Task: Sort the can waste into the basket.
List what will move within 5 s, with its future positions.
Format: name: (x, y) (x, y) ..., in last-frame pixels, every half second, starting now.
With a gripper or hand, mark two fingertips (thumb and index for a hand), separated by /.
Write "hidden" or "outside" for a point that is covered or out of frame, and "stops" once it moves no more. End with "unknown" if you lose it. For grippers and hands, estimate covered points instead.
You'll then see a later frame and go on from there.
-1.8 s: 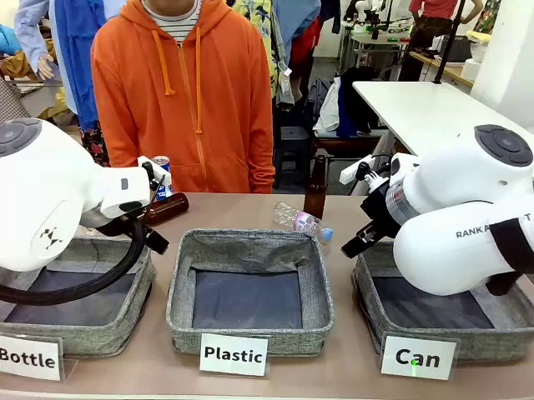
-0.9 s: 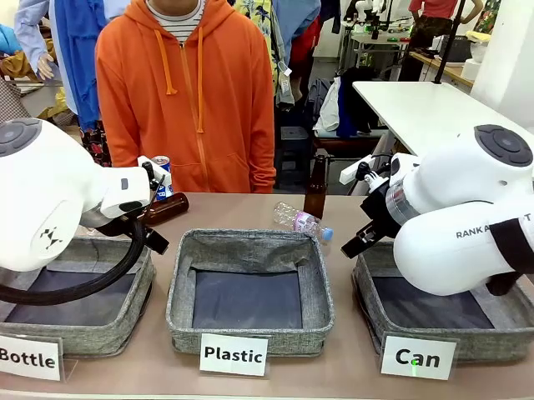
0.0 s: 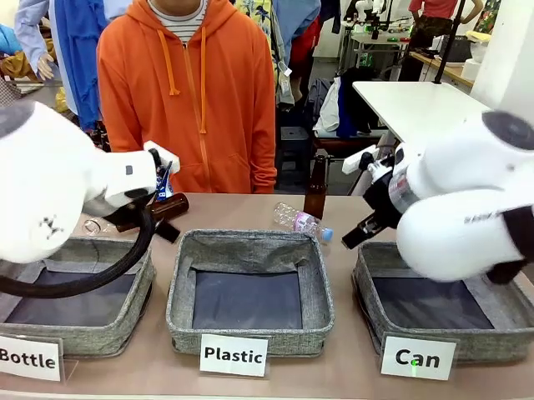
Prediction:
brown glass bottle: (155, 212) (155, 212) (155, 212) (155, 212) (152, 204) (146, 192) (124, 215) (91, 261) (64, 297) stops
hand on the left: outside outside (148, 117)/(146, 124) (155, 166)/(161, 175) (158, 191)/(168, 204) (156, 180)/(164, 196) (136, 202)/(139, 224) (106, 248)/(100, 276) (83, 268)/(71, 297) (91, 185)/(82, 200) (140, 132)/(140, 143)
robot's left gripper: (173, 243)/(143, 224) (149, 163)/(116, 161) outside outside outside outside outside outside outside outside outside
robot's right gripper: (373, 226)/(344, 246) (426, 174)/(398, 170) outside outside outside outside outside/(506, 177) outside/(505, 177) (497, 176)/(481, 186) (476, 177)/(468, 189) (466, 189)/(457, 199)

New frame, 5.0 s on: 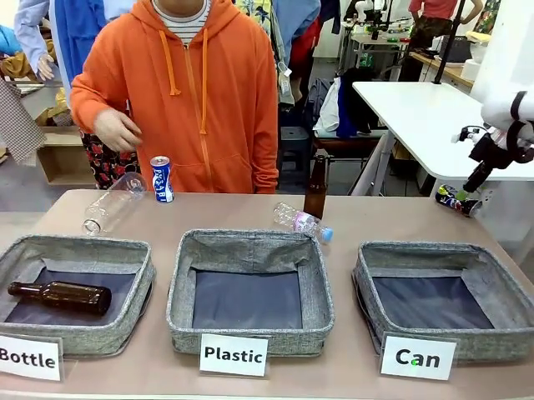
crushed black can: (458, 201) (458, 201) (458, 201) (465, 181) (472, 161) (481, 158) (495, 197) (487, 248) (457, 300) (436, 310) (420, 300)
small plastic bottle with blue cap: (301, 222) (301, 222) (301, 222) (301, 222) (301, 222) (301, 222) (302, 223) (301, 219) (290, 207) (269, 227) (251, 284)
hand on the left: (140, 132)/(140, 143) (147, 187)/(142, 197) outside outside outside outside outside outside outside outside outside
hand on the right: outside outside outside outside outside (252, 177)/(259, 185) (267, 204)/(276, 212) (275, 215)/(286, 225) (262, 196)/(275, 211) (236, 209)/(246, 228) (224, 252)/(223, 269)
robot's right gripper: (466, 189)/(457, 199) (460, 195)/(450, 203) (452, 204)/(446, 209) (451, 205)/(446, 209) (462, 174)/(458, 176) (468, 166)/(472, 168) (493, 216)/(503, 220) (488, 218)/(517, 234) (488, 217)/(516, 235) (477, 209)/(501, 223) (448, 176)/(446, 152)

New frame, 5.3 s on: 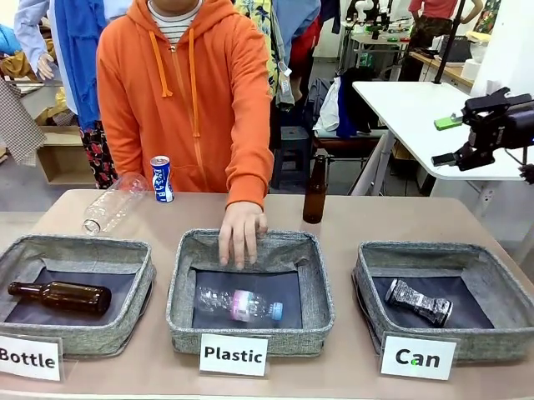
brown glass bottle: (315, 192) (315, 192) (315, 192) (315, 192) (315, 192) (315, 192) (315, 192) (298, 185) (243, 158) (185, 123) (149, 116)
hand on the left: outside outside outside outside outside outside outside outside (156, 152)/(155, 162) (163, 115)/(168, 127) (147, 124)/(154, 141)
hand on the right: (225, 246)/(224, 264) (234, 148)/(228, 158) outside outside outside outside (311, 166)/(333, 159) (286, 190)/(311, 183) (228, 155)/(250, 154) (171, 115)/(181, 122) (157, 108)/(158, 115)
robot's left gripper: outside outside outside outside (39, 209)/(20, 244) (131, 158)/(114, 175) (130, 158)/(116, 176) (136, 153)/(124, 166) (128, 165)/(127, 153) outside outside

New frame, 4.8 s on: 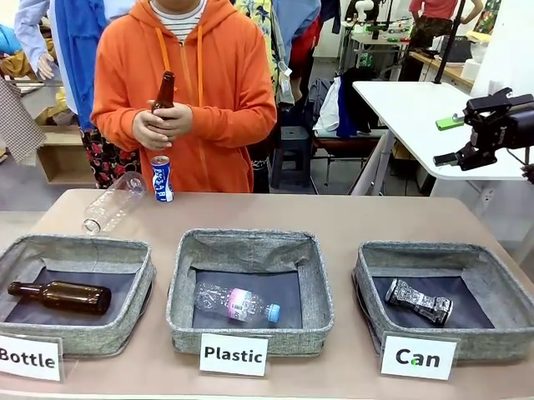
brown glass bottle: (64, 297) (64, 297) (64, 297) (53, 309) (48, 317) stops
brown glass bottle: (162, 112) (129, 122) (87, 233) (86, 269) (83, 277) (80, 279) stops
hand on the left: (161, 119)/(169, 138) (127, 131)/(132, 147) (79, 218)/(72, 246) (86, 254)/(76, 284) (93, 221)/(77, 244) (132, 123)/(132, 138) outside outside outside (152, 167)/(148, 181) (135, 166)/(120, 172)
hand on the right: (150, 102)/(154, 112) (166, 117)/(164, 118) (215, 154)/(214, 166) (253, 189)/(256, 198) outside outside outside outside outside outside outside
robot's left gripper: outside outside outside outside outside outside (19, 119)/(28, 123) (104, 180)/(108, 166) (137, 191)/(135, 175) (127, 179)/(124, 162) outside

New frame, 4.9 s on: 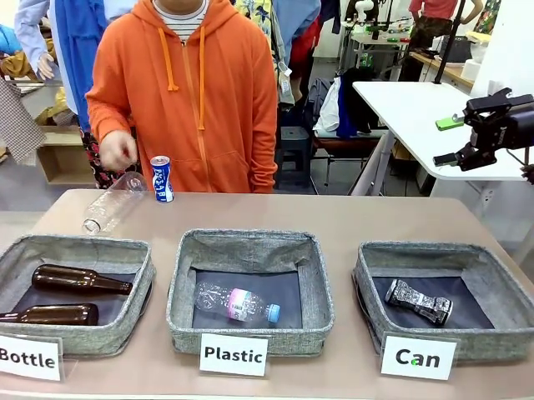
small plastic bottle with blue cap: (236, 303) (236, 303) (236, 303) (236, 303) (236, 303) (236, 309) (237, 315) stops
large clear plastic bottle: (115, 203) (114, 204) (105, 174) (159, 168) (234, 232) (252, 262) (254, 280) (256, 291) stops
hand on the left: (135, 157)/(128, 164) (134, 198)/(88, 203) (127, 163)/(83, 175) (166, 155)/(149, 180) (256, 217)/(242, 244) (261, 204)/(249, 226) (242, 169)/(233, 184) (212, 155)/(205, 166) (165, 173)/(160, 184) outside outside
robot's left gripper: outside outside outside outside outside outside (21, 122)/(11, 110) (29, 137)/(22, 121) outside outside (103, 165)/(95, 148)

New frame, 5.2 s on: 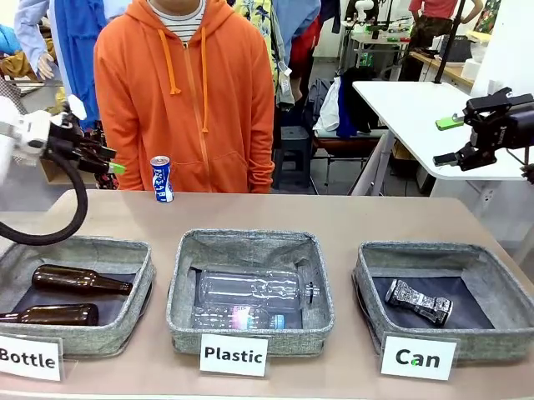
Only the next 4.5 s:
blue and white can: (163, 179) (163, 179) (163, 179) (163, 179) (163, 179) (163, 177) (129, 165) (75, 191) (50, 210) (114, 193)
robot's left gripper: (122, 170)/(115, 153) (138, 185)/(133, 171) (155, 191)/(152, 178) (165, 190)/(163, 177) (173, 184)/(173, 183) (172, 184)/(171, 178) (152, 165)/(154, 160) (73, 205)/(85, 190) (56, 225)/(69, 206) (95, 216)/(107, 196)
robot's right gripper: (432, 162)/(435, 127) (432, 162)/(435, 127) (432, 162)/(435, 127) (432, 162)/(435, 127) (432, 162)/(435, 127) (432, 162)/(435, 127) (433, 162)/(435, 127) (433, 162)/(435, 126) (433, 162)/(435, 126) (461, 187)/(454, 156)

